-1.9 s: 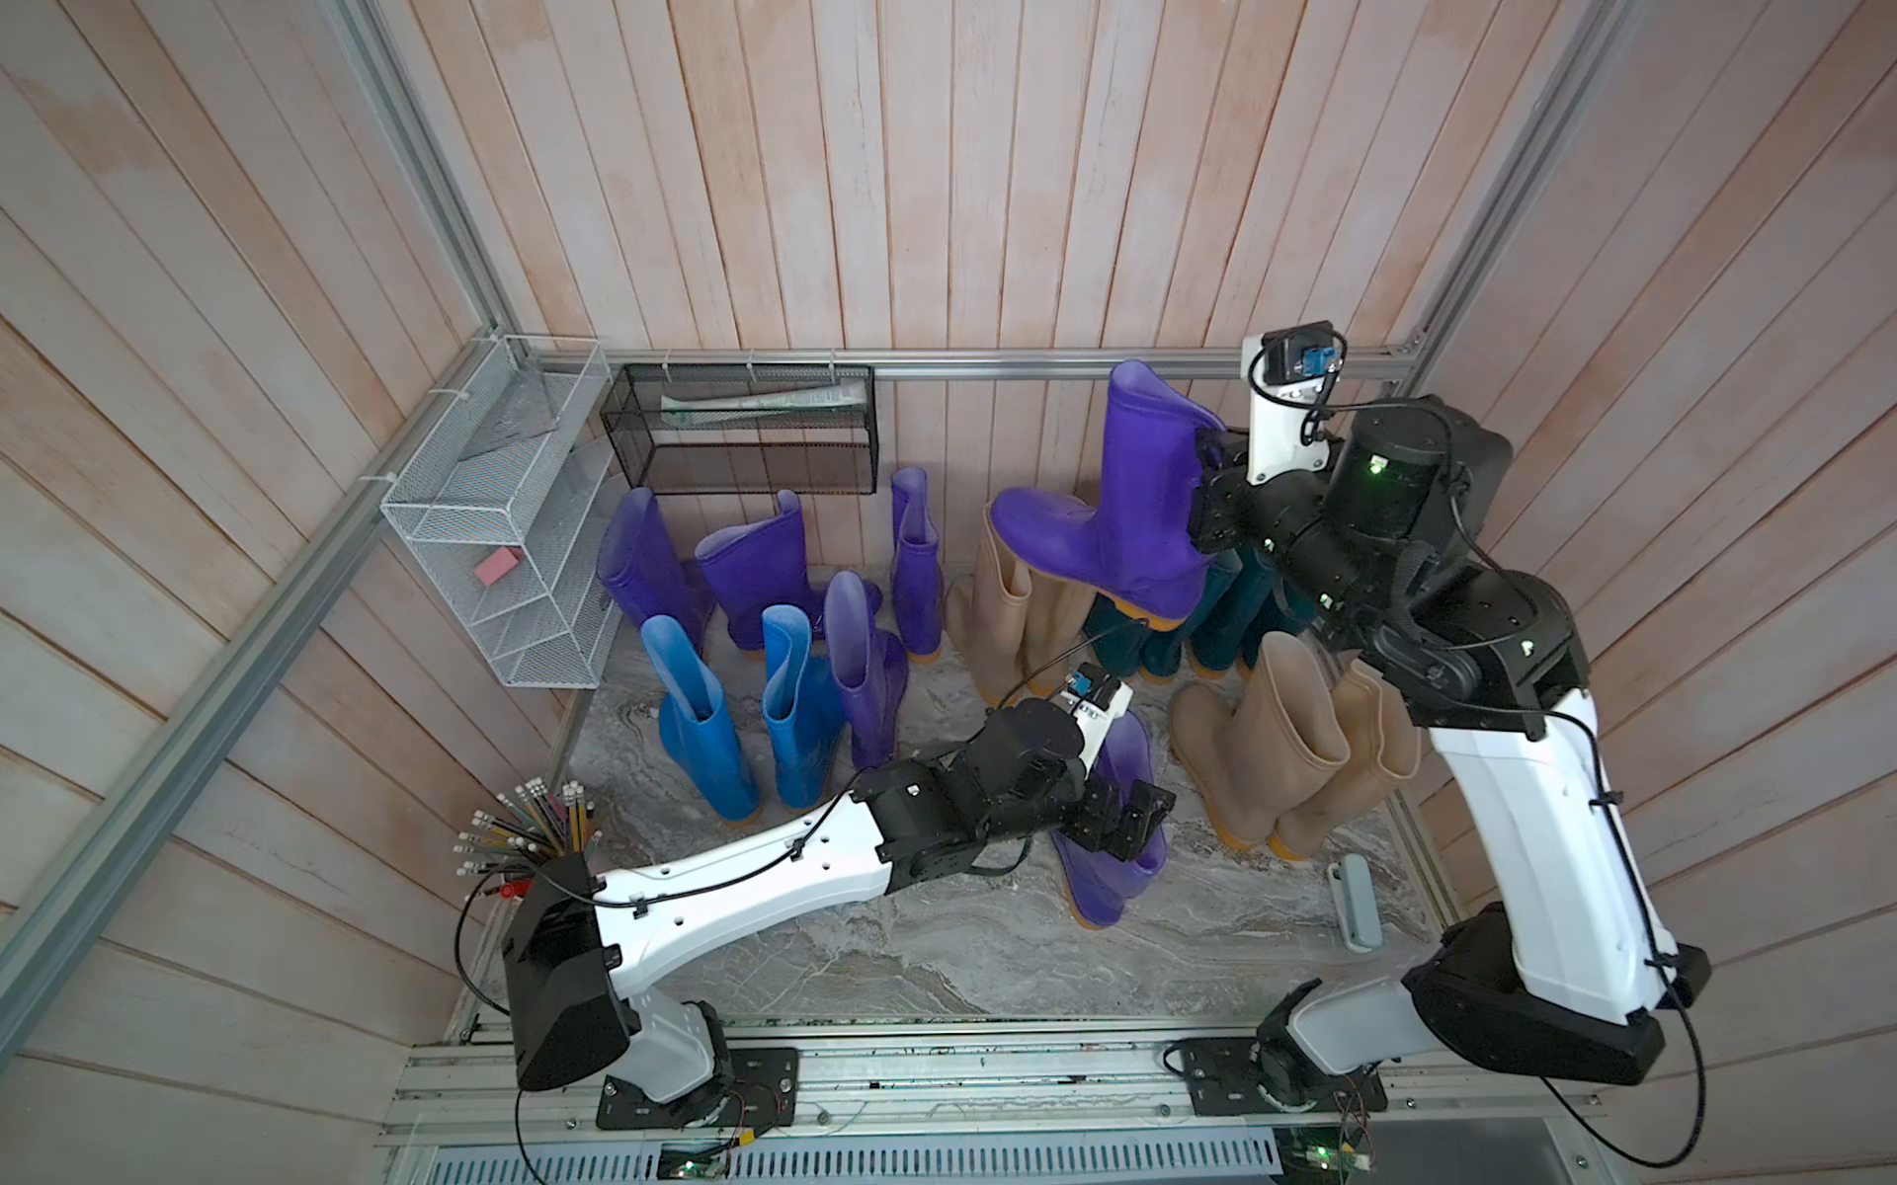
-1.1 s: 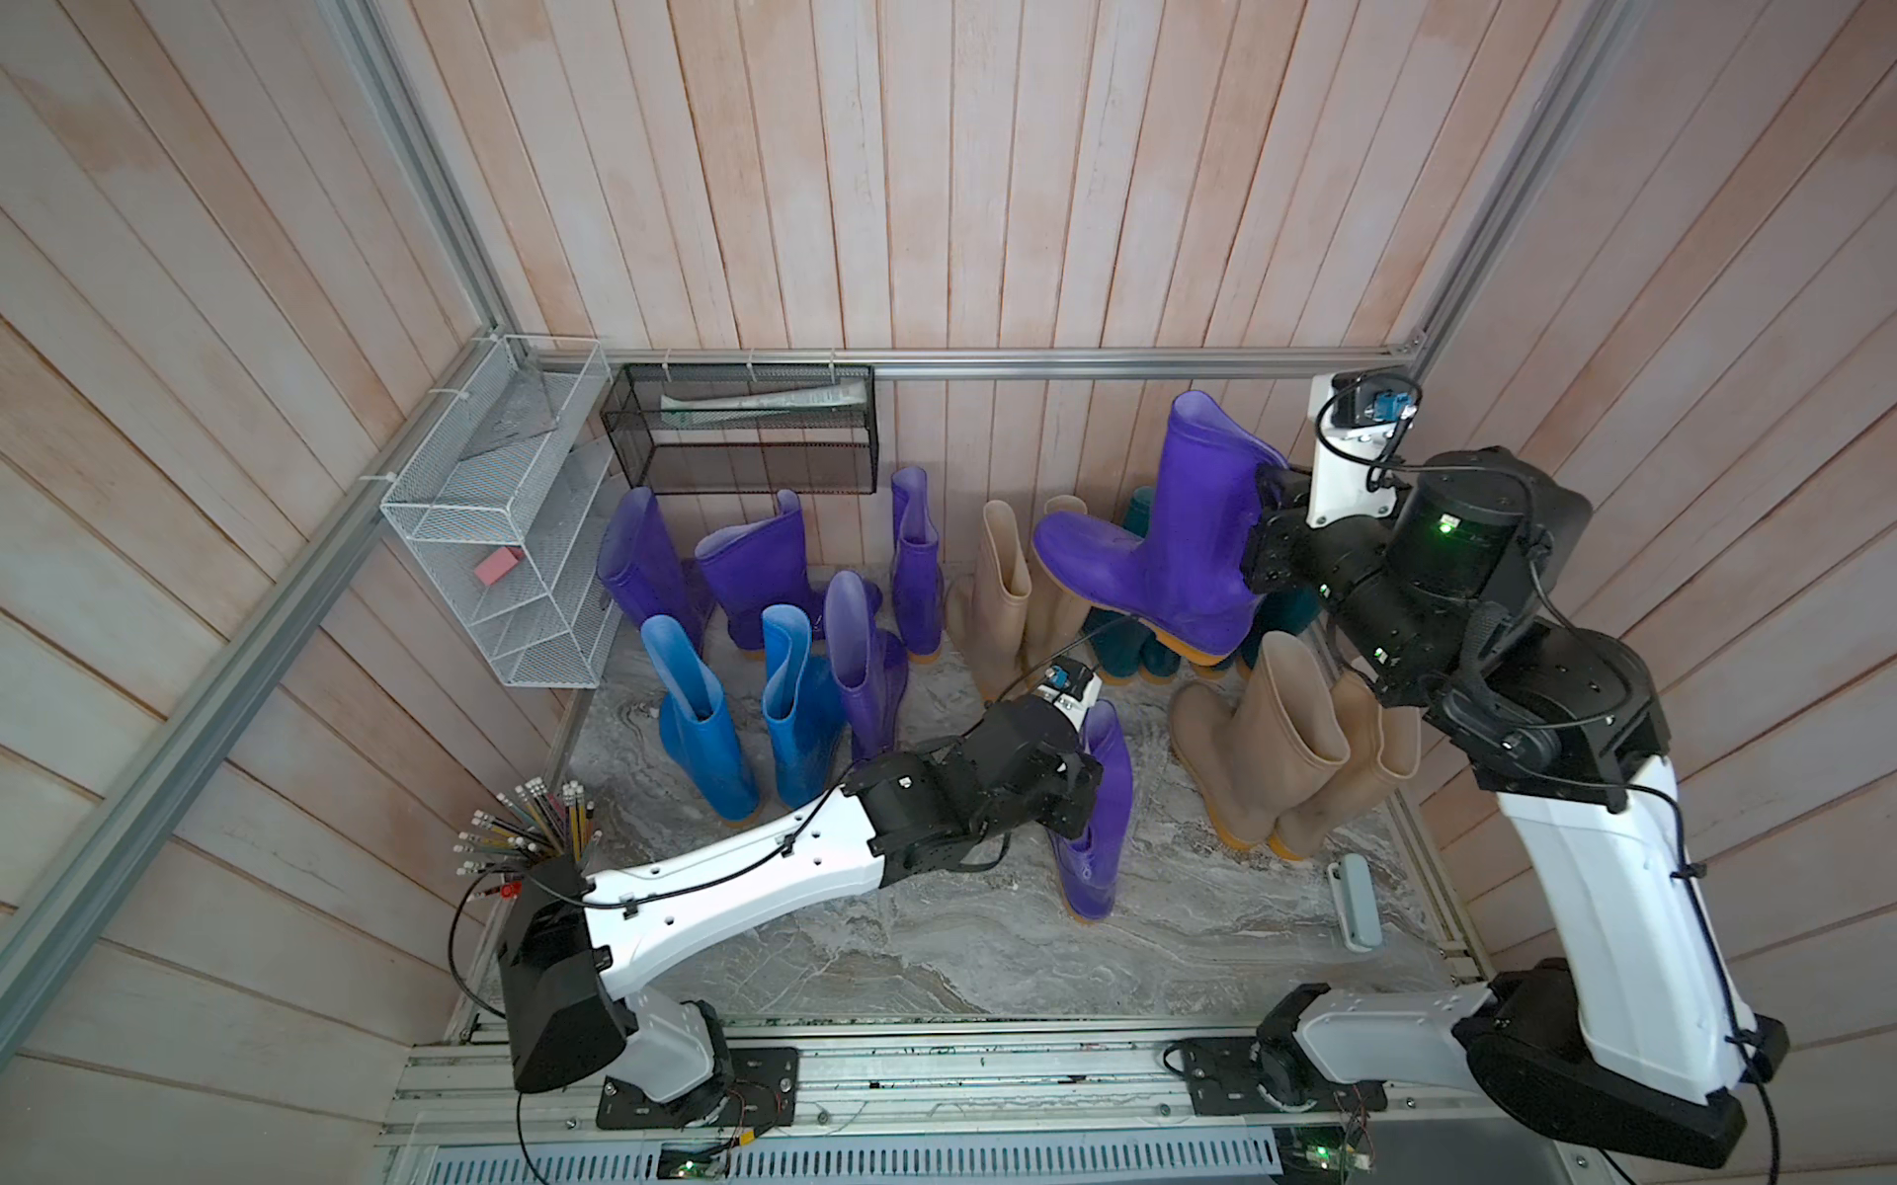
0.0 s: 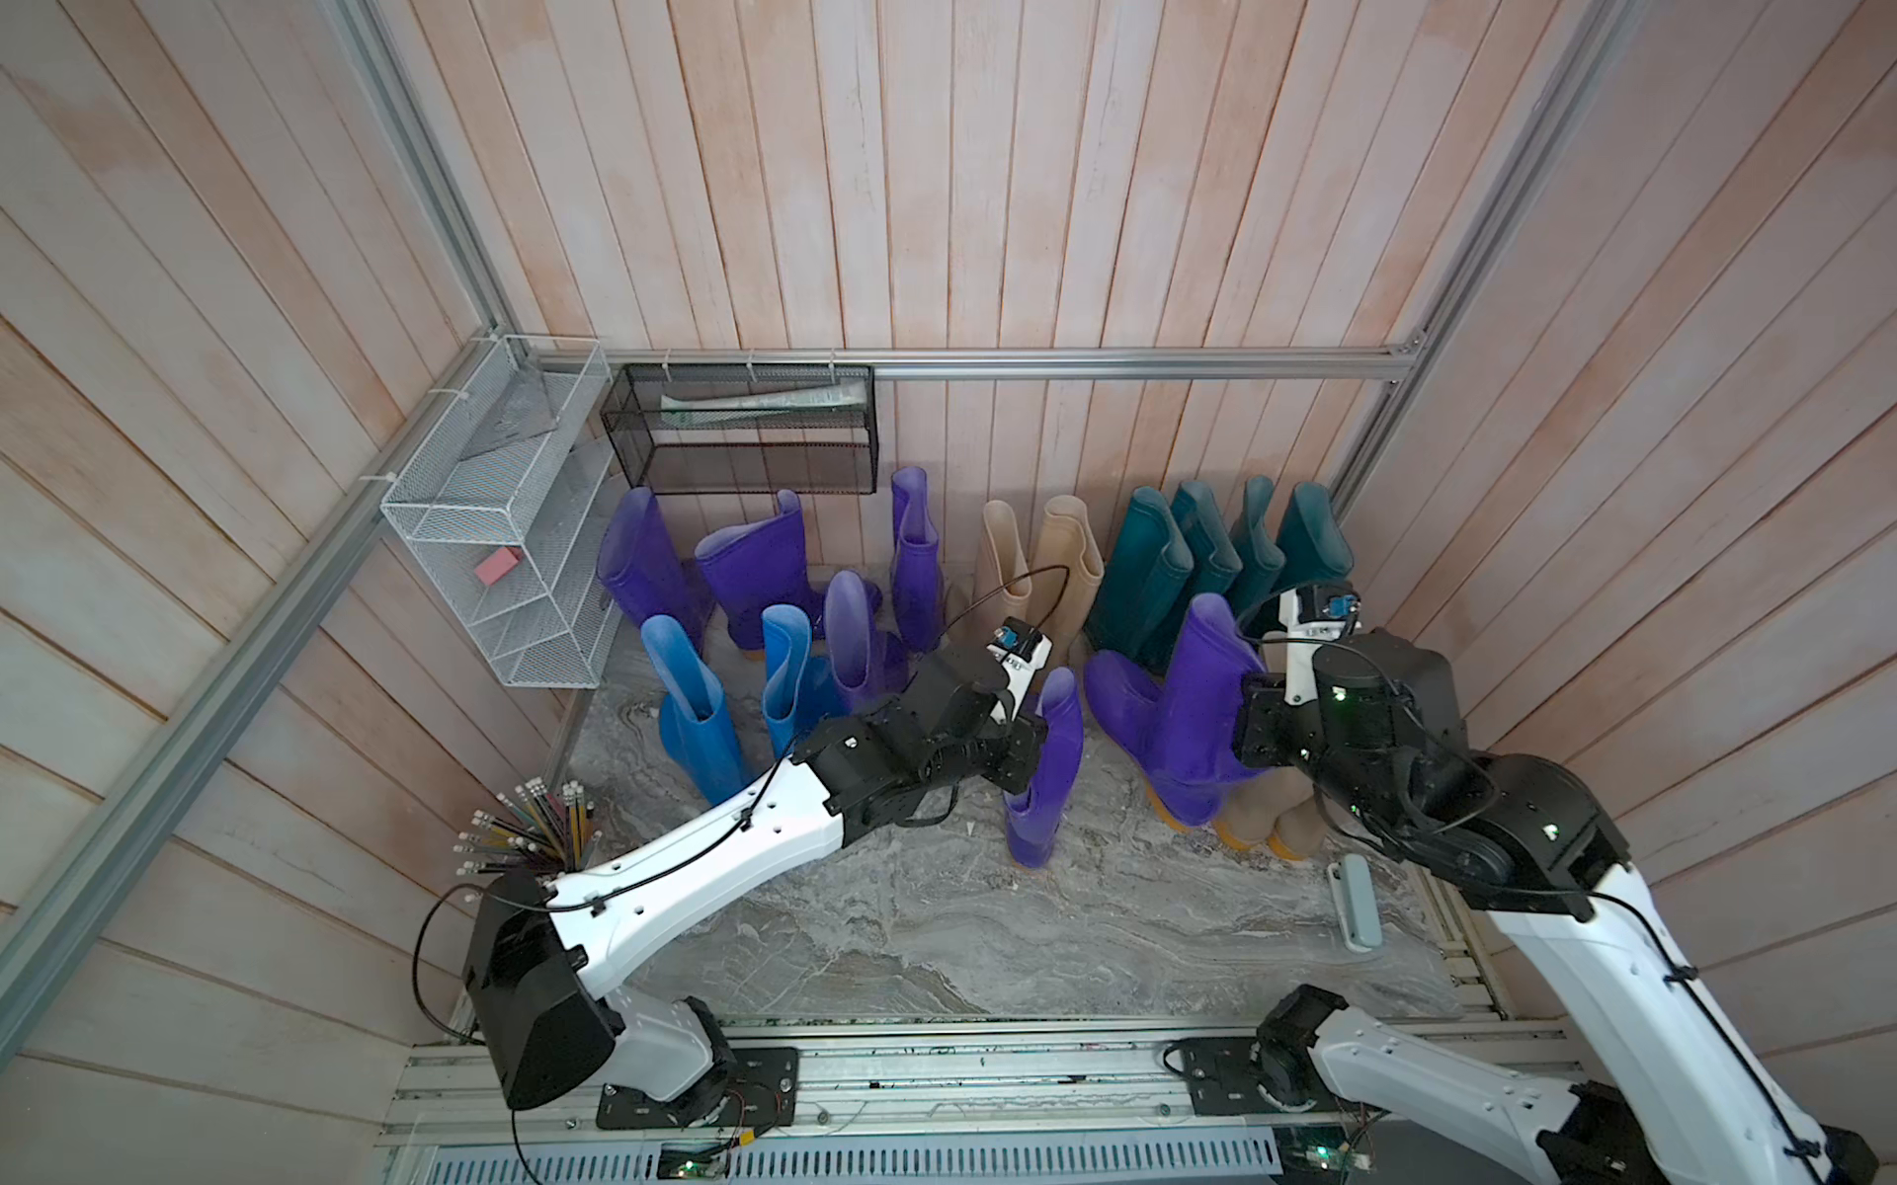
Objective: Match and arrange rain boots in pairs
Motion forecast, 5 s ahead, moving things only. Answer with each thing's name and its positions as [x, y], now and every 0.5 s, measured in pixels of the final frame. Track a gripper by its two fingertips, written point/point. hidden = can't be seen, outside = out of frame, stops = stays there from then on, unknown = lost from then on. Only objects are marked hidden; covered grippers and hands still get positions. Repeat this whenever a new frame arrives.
large purple rain boot: [1183, 717] [1171, 764] [1177, 744] [1167, 744] [1151, 738] [1132, 735] [1124, 735] stops
purple rain boot: [1043, 767] [1055, 761] [1091, 750] [1088, 740] [1084, 736] [1068, 733] [1053, 737] [1038, 742] stops
robot's left gripper: [1041, 722]/[1042, 723] [1071, 713]/[1072, 714] [1099, 698]/[1100, 699] [1101, 679]/[1102, 680] [1097, 673]/[1098, 673] [1066, 668]/[1066, 669] [1047, 691]/[1048, 691] [1009, 660]/[1063, 679] [984, 636]/[1056, 664] [962, 638]/[1036, 662] [958, 647]/[1028, 669]
robot's right gripper: [1245, 678]/[1249, 678] [1205, 739]/[1209, 740] [1211, 718]/[1214, 719] [1196, 714]/[1199, 714] [1163, 709]/[1166, 710] [1135, 702]/[1137, 703] [1122, 709]/[1124, 710] [1137, 663]/[1167, 670] [1310, 614]/[1413, 641] [1313, 661]/[1398, 690] [1328, 676]/[1334, 678]

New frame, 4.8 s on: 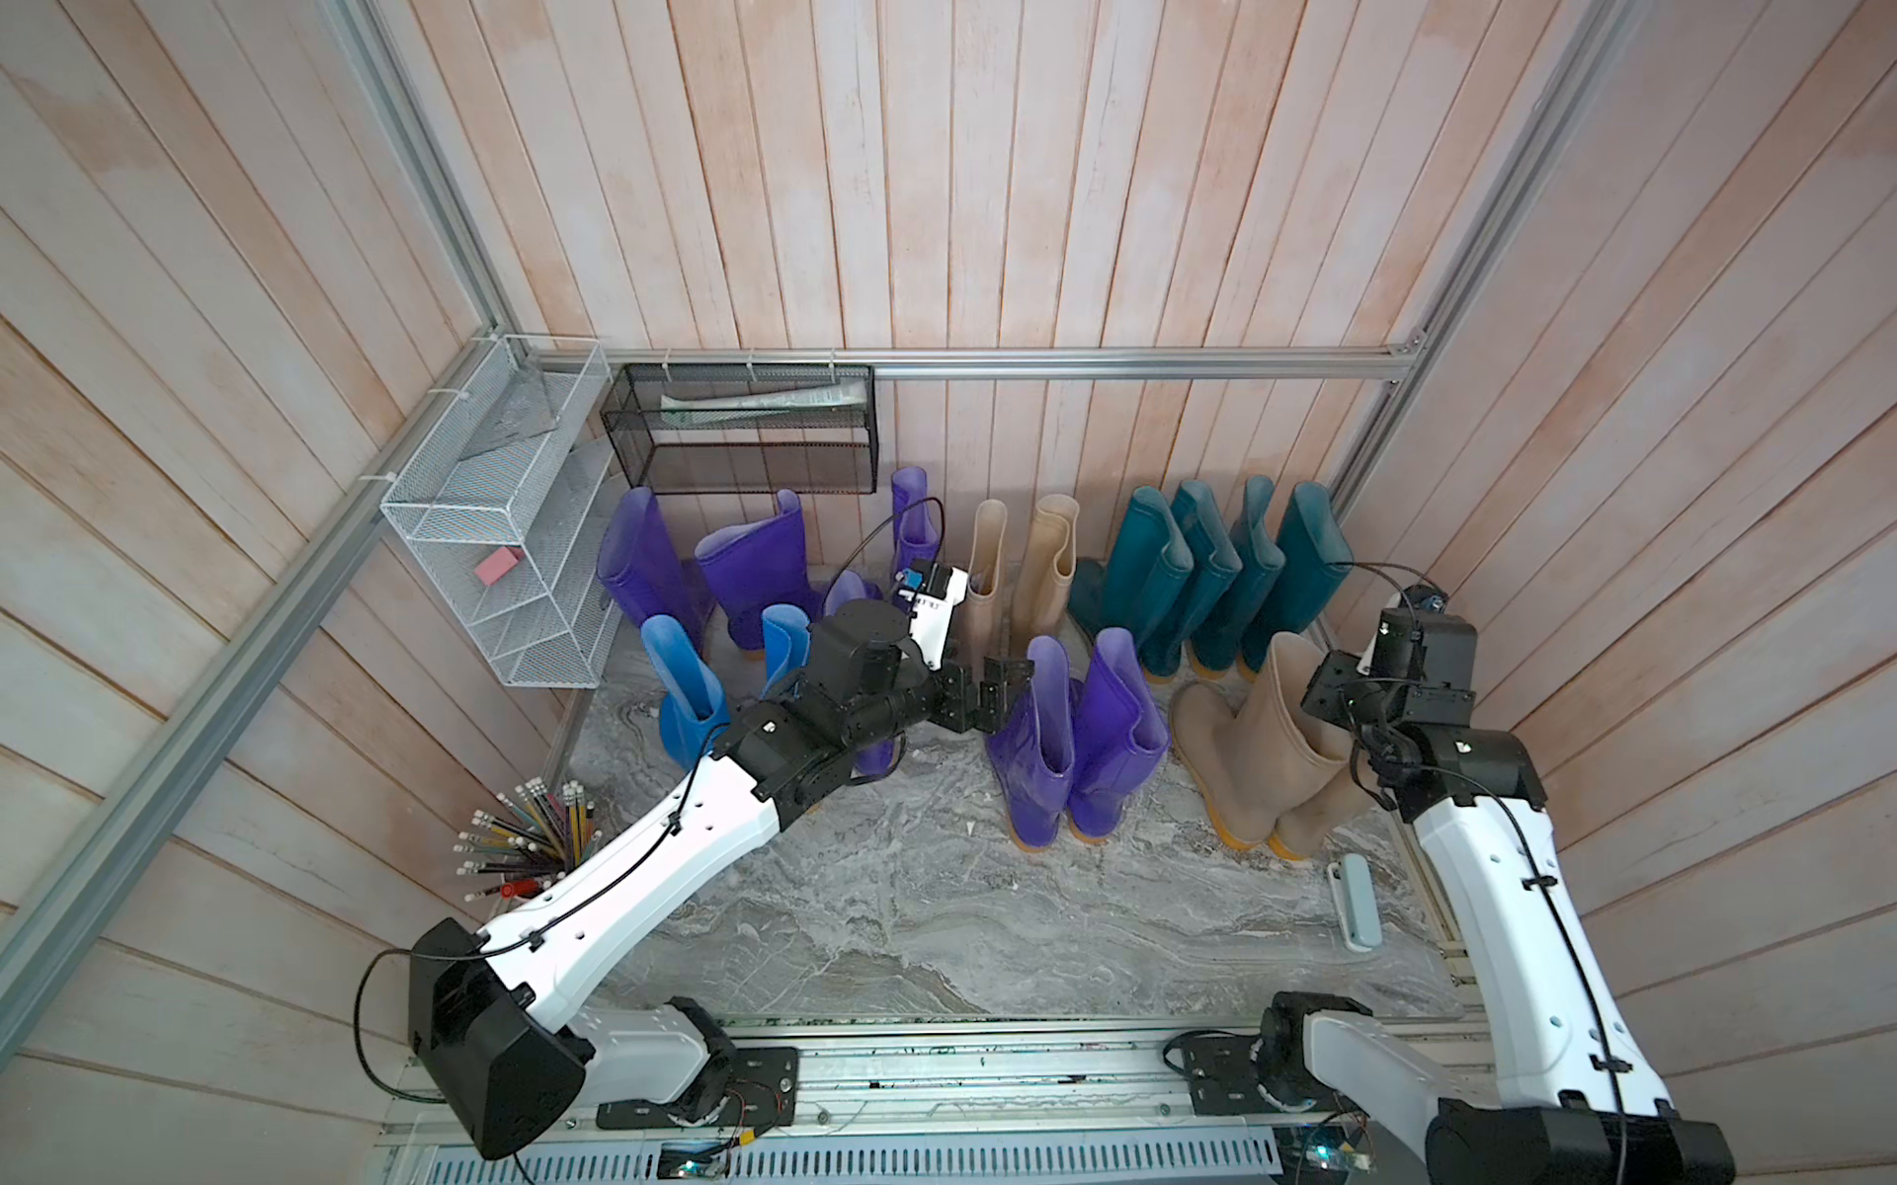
large beige rain boot: [1260, 744] [1235, 739] [1208, 735] [1175, 732] stops
large beige rain boot: [1325, 761] [1292, 768] [1260, 771] [1235, 759] stops
robot's left gripper: [961, 647]/[1031, 669] [945, 640]/[1016, 661] [942, 638]/[1013, 659] [942, 638]/[1013, 658] [941, 638]/[1012, 658] [847, 608]/[922, 607] [825, 615]/[901, 610] [815, 635]/[886, 631] [817, 661]/[888, 660] [856, 672]/[880, 672] [853, 675]/[856, 675]
robot's right gripper: [1329, 671]/[1361, 684] [1311, 674]/[1315, 675] [1263, 677]/[1266, 678] [1221, 664]/[1224, 665] [1220, 665]/[1231, 665] [1238, 573]/[1292, 578] [1028, 595]/[1075, 582] [911, 558]/[945, 548] [887, 550]/[922, 539] [902, 544]/[904, 543] [914, 541]/[915, 540]

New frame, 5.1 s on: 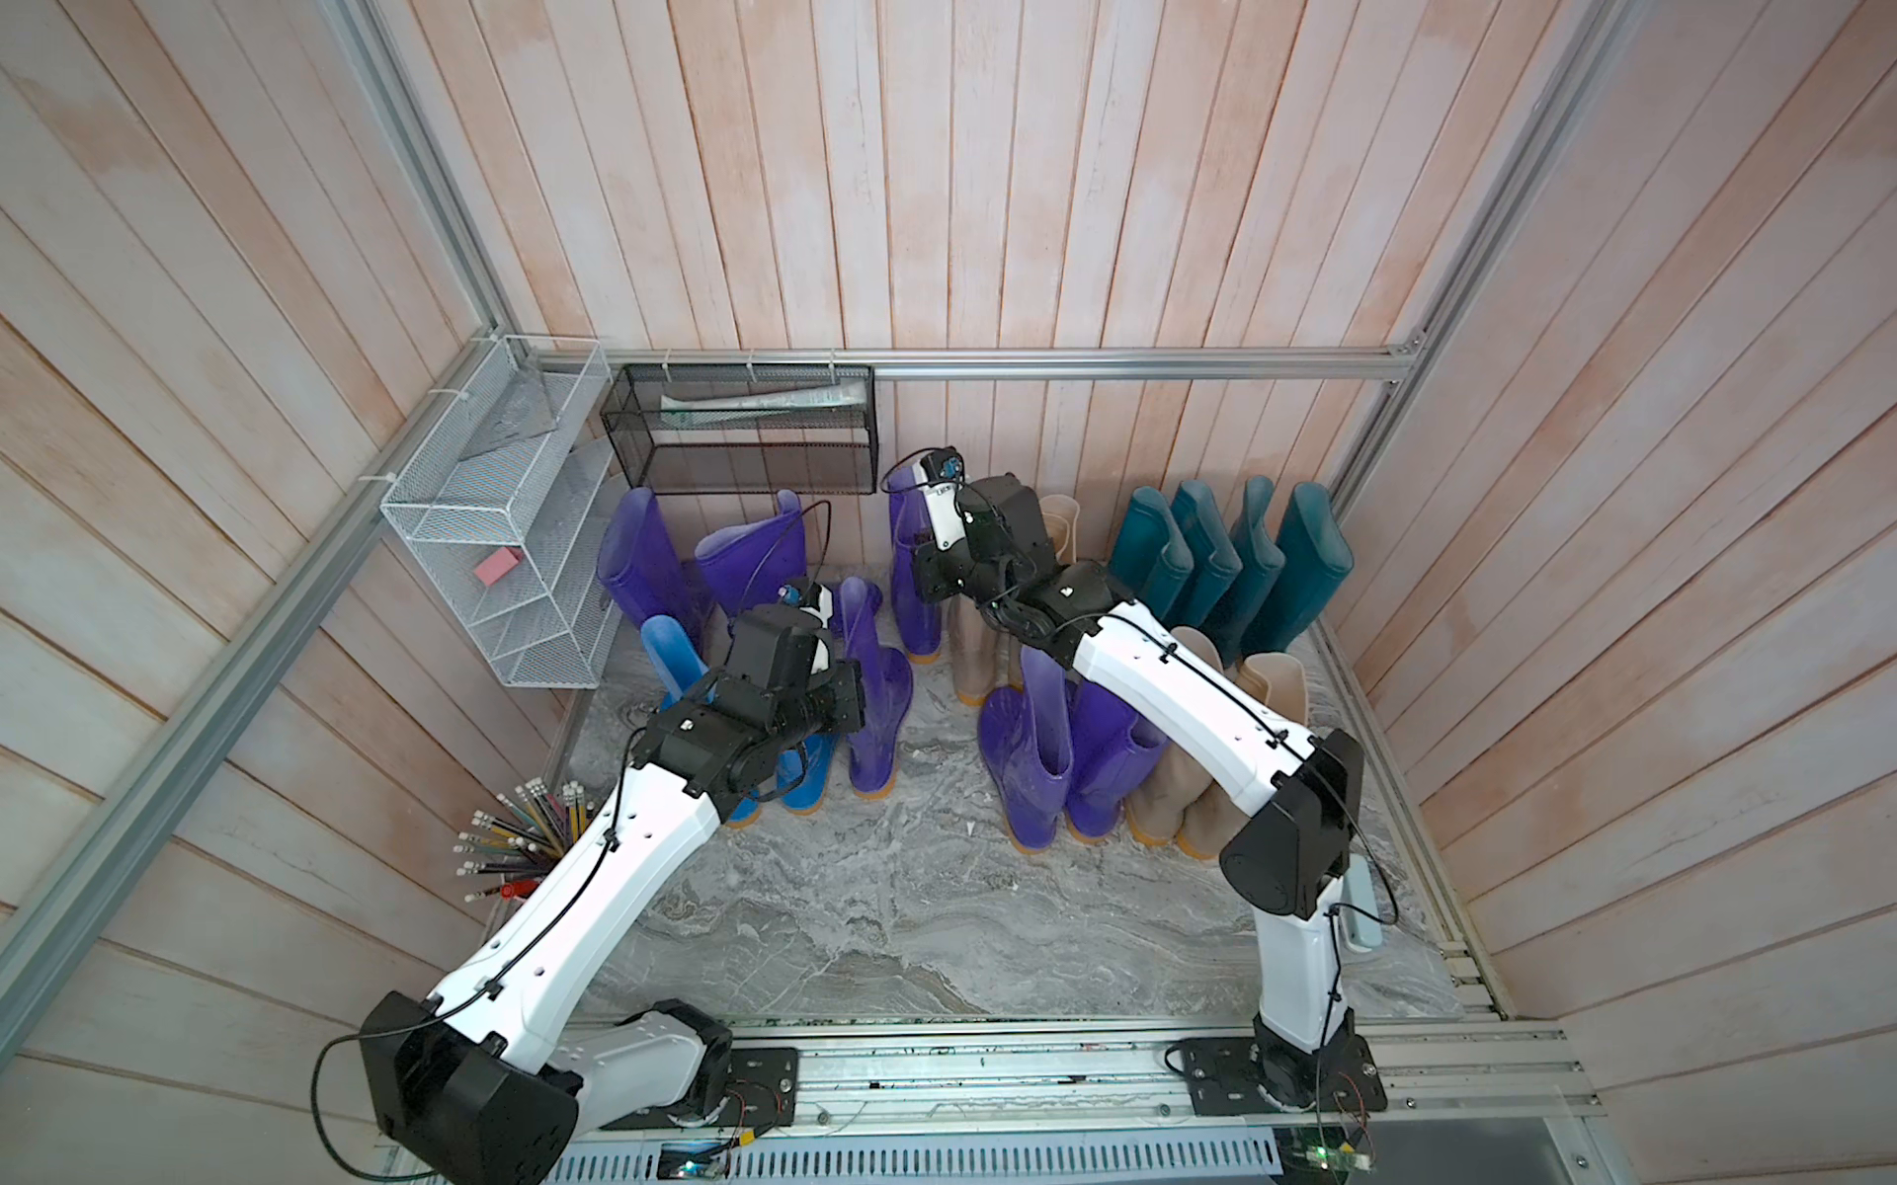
light purple rain boot: [874, 687] [873, 697] [871, 705] [864, 712] [861, 727] [869, 734] [882, 744] [900, 761] [895, 771] stops
purple rain boot: [916, 566] [913, 567] [910, 570] [918, 593] [929, 628] [934, 674] [941, 715] [952, 749] [957, 767] stops
robot's left gripper: [850, 677]/[852, 677] [847, 688]/[850, 688] [851, 700]/[854, 700] [829, 701]/[832, 701] [824, 706]/[827, 706] [829, 726]/[832, 726] [907, 732]/[909, 732] [932, 757]/[934, 758] [875, 720]/[934, 729] [798, 644]/[876, 640] [737, 587]/[814, 579]
robot's right gripper: [912, 538]/[913, 537] [878, 531]/[927, 513] [907, 542]/[914, 539] [900, 569]/[902, 567] [921, 586]/[924, 585] [939, 610]/[941, 608] [956, 706]/[959, 704] [949, 741]/[952, 739] [951, 726]/[1001, 696] [956, 690]/[1011, 660] [1005, 665]/[1063, 640]

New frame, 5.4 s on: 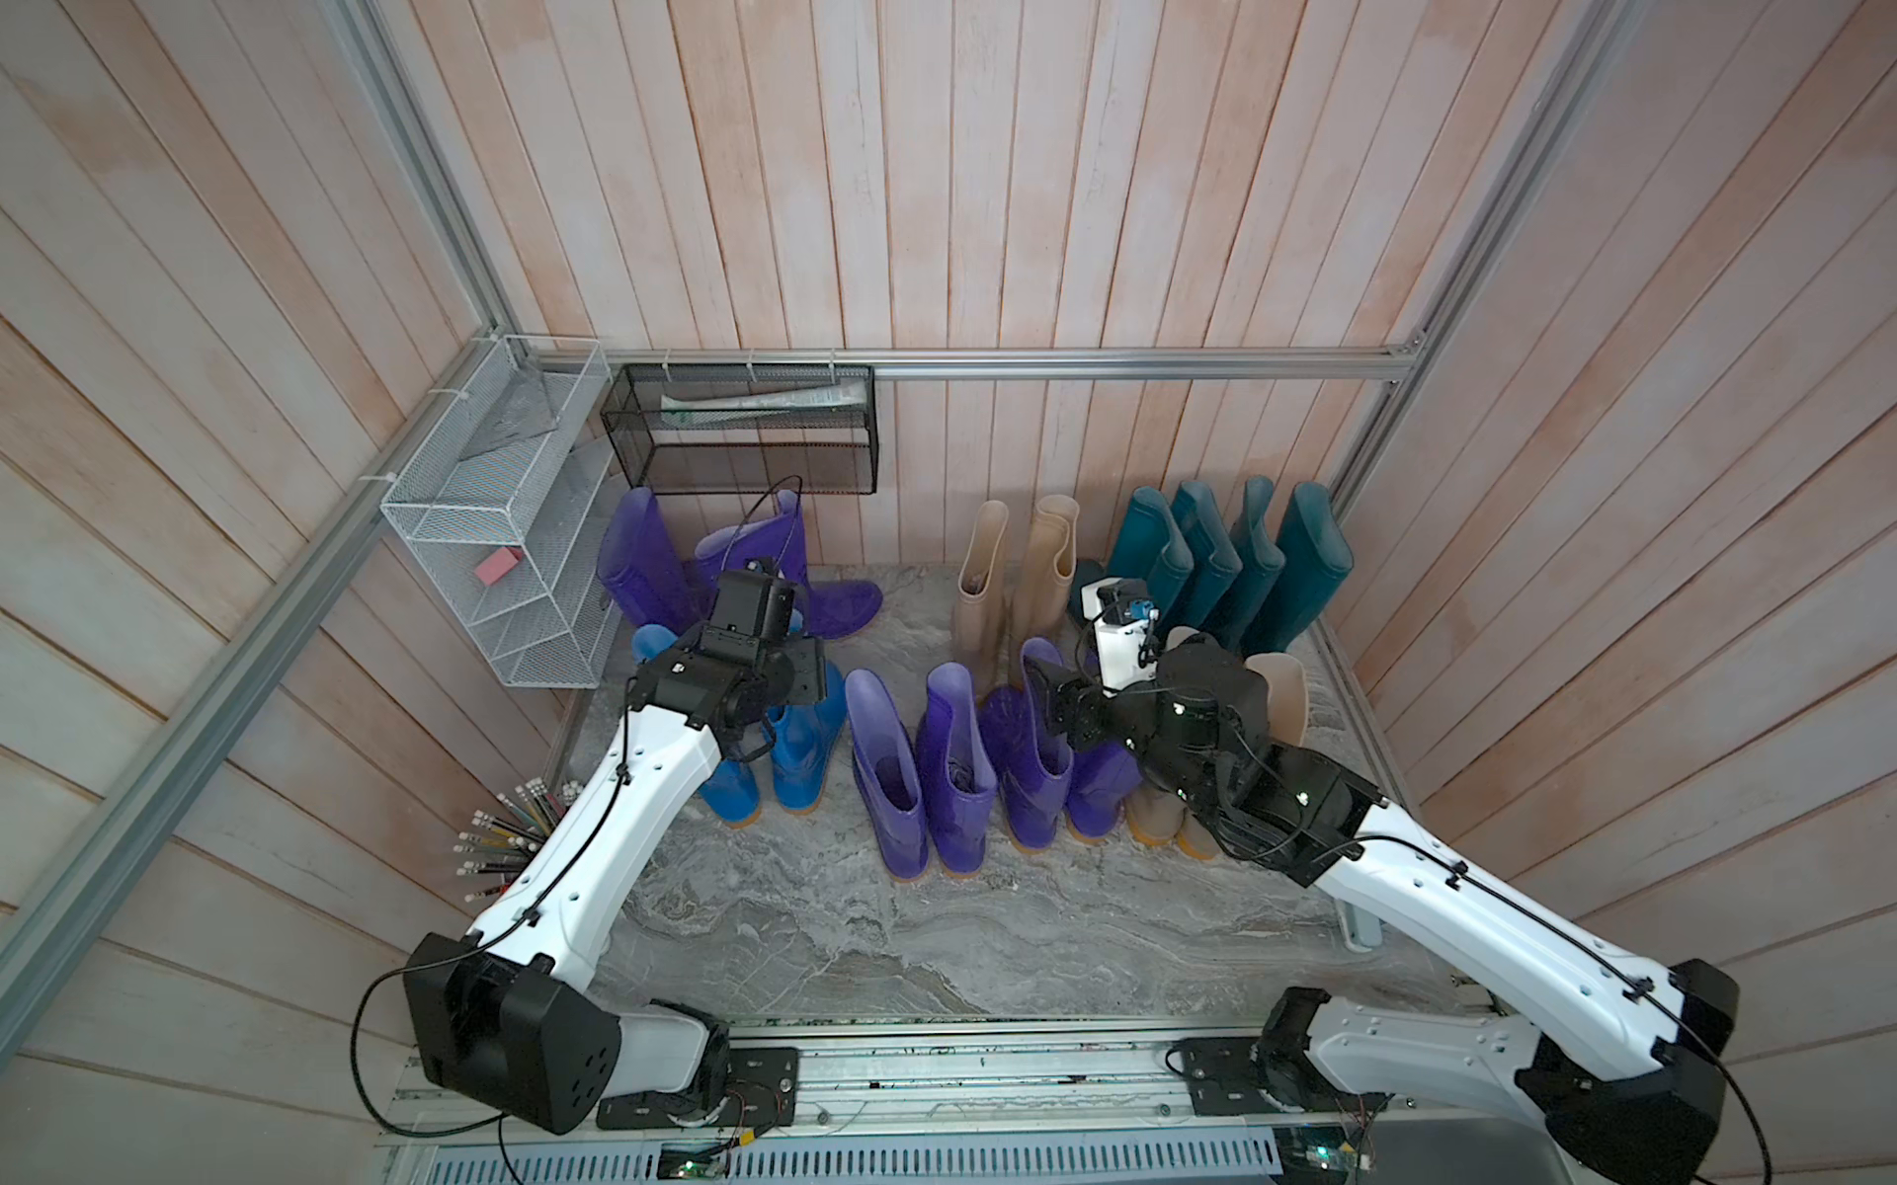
blue rain boot: [800, 708] [827, 684] [877, 601] [886, 595] [917, 598] stops
robot's left gripper: [762, 665]/[815, 663] [819, 628]/[822, 629] [856, 553]/[858, 553] [886, 553]/[888, 553] [913, 557]/[916, 557] [902, 551]/[948, 546] [899, 551]/[901, 550] [892, 552]/[894, 552] [878, 545]/[925, 545] [862, 530]/[933, 532] [685, 524]/[764, 517]

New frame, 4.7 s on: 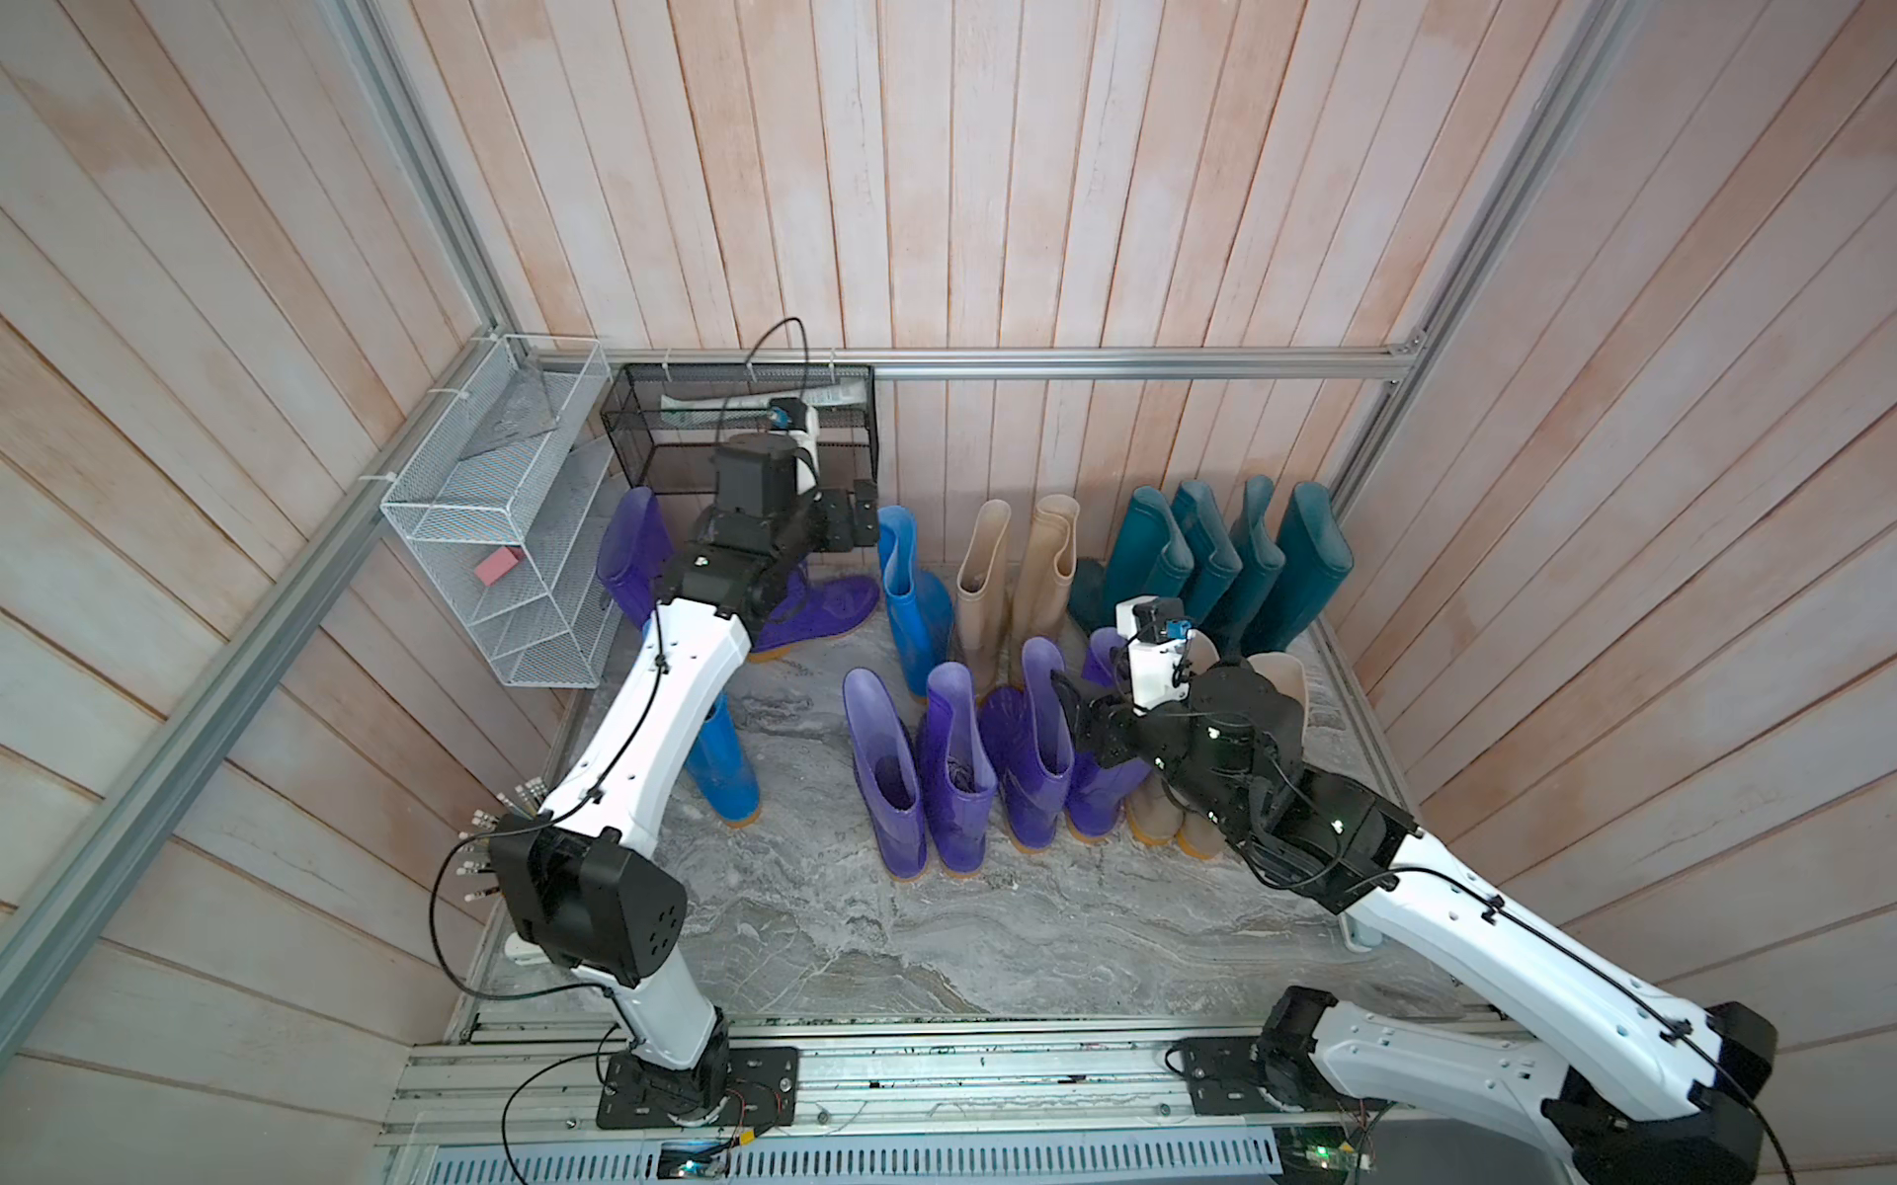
blue rain boot: [700, 720] [700, 720] [700, 720] [700, 720] [700, 720] [700, 720] [700, 720] [700, 720] [700, 720] [724, 730] [748, 741]
dark purple rain boot: [777, 581] [777, 581] [786, 587] [777, 590] [738, 575] [762, 592] [750, 592] [738, 591] stops
robot's left gripper: [796, 494]/[874, 493] [676, 541]/[753, 536] [746, 544]/[761, 546] [731, 544]/[733, 544] [706, 533]/[708, 532] [742, 549]/[744, 548] [722, 547]/[724, 545] [706, 556]/[714, 549] [657, 512]/[718, 459] [645, 664]/[720, 613] [689, 699]/[705, 689]

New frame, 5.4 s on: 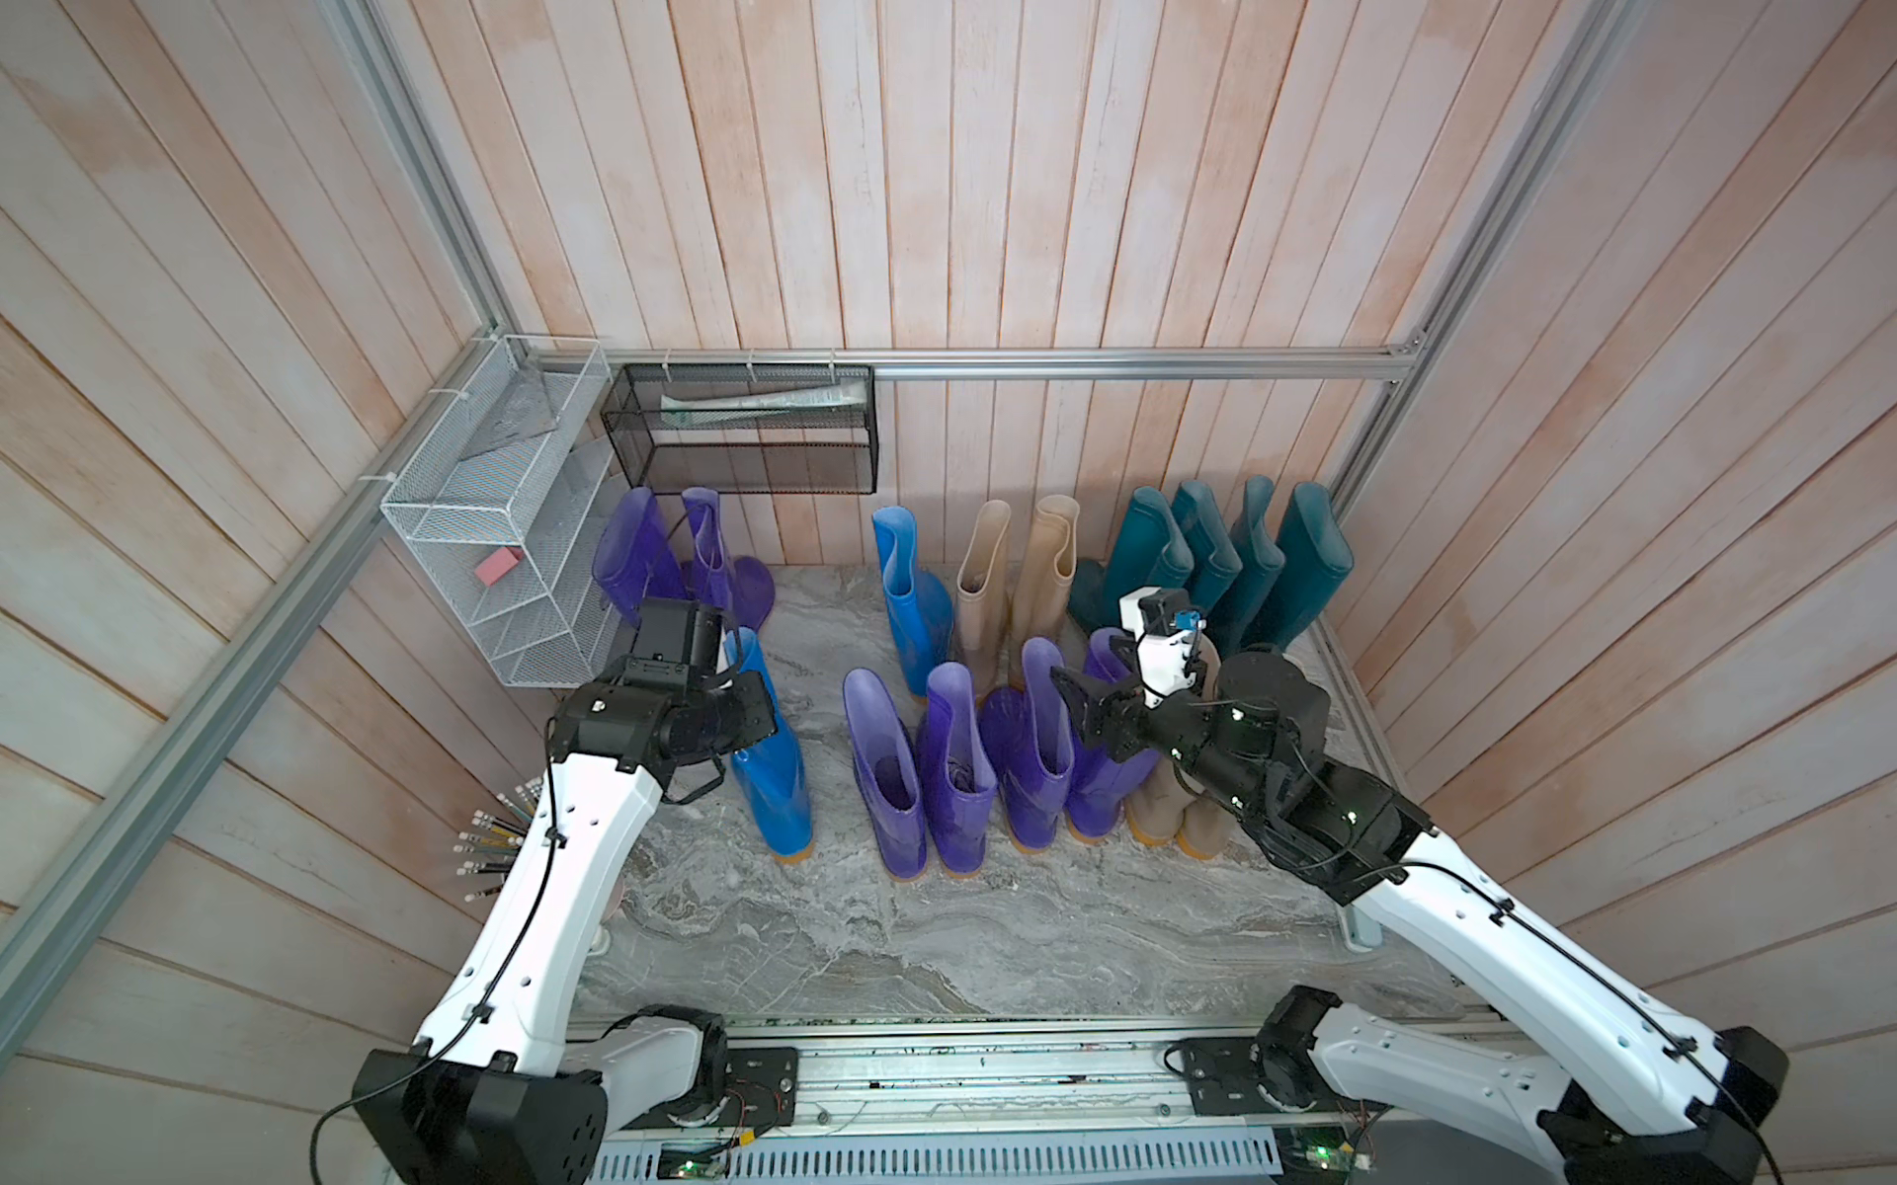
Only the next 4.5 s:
blue rain boot: [768, 750] [815, 684] [836, 627] [850, 591] stops
robot's left gripper: [753, 715]/[757, 714] [795, 646]/[799, 646] [811, 575]/[815, 575] [836, 558]/[839, 559] [837, 541]/[851, 539] [838, 540]/[881, 530] [792, 507]/[855, 493] [798, 664]/[880, 658] [726, 674]/[814, 664] [690, 674]/[766, 645]
robot's right gripper: [1053, 670]/[1108, 642] [1051, 672]/[1105, 644] [1058, 668]/[1114, 642] [1061, 670]/[1117, 647] [1063, 668]/[1120, 647] [1074, 663]/[1134, 644] [1183, 640]/[1258, 641] [1295, 643]/[1371, 666] [1332, 658]/[1422, 701] [1385, 621]/[1475, 673]

